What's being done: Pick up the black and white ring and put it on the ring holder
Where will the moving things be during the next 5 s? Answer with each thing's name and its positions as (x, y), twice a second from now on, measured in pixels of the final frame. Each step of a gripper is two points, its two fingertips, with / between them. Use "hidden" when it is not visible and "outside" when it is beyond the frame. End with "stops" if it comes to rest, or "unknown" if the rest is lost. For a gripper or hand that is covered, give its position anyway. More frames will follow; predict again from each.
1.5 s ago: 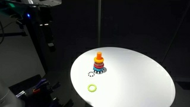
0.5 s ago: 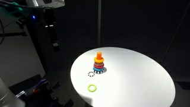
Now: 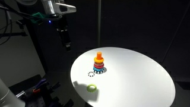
gripper: (69, 51)/(65, 47) (77, 53)/(73, 49) (83, 55)/(77, 51) (84, 55)/(78, 52) (85, 57)/(79, 54) (87, 63)/(82, 59) (89, 69)/(83, 64) (91, 72)/(86, 67) (93, 75)/(88, 69) (93, 76)/(89, 71) (94, 76)/(89, 71)

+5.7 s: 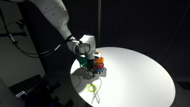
black and white striped ring: (91, 74) (91, 74) (91, 74) (91, 71) (92, 64) (92, 57) (94, 53) (97, 52) (99, 51) stops
gripper: (94, 77)/(90, 72) (94, 77)/(90, 73) (93, 76)/(90, 72) (94, 74)/(91, 70) (94, 67)/(91, 63) (95, 60)/(92, 56) (96, 55)/(93, 51) (99, 53)/(96, 49) (101, 53)/(99, 50) (102, 54)/(99, 51) (101, 54)/(98, 51)

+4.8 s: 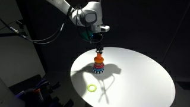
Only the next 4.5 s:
black and white striped ring: (99, 52) (99, 53) (99, 53) (99, 52) (99, 53) (99, 56) (99, 59) stops
gripper: (101, 54)/(98, 51) (100, 55)/(97, 52) (100, 55)/(98, 52) (102, 53)/(99, 51) (102, 55)/(99, 52) (100, 57)/(98, 53) (99, 57)/(95, 53) (94, 56)/(89, 52) (91, 54)/(86, 50) (89, 52)/(84, 48)

